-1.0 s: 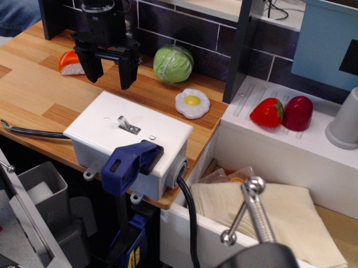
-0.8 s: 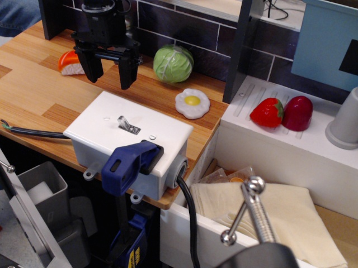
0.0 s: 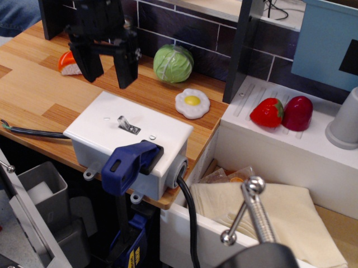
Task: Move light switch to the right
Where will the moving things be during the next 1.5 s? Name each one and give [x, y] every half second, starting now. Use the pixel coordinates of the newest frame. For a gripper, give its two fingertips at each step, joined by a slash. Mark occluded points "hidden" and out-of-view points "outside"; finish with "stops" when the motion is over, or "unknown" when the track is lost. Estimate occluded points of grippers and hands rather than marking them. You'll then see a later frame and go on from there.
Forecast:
black robot gripper: [93, 80]/[123, 88] [99, 104]/[130, 112] [109, 128]/[142, 138] [116, 129]/[154, 140]

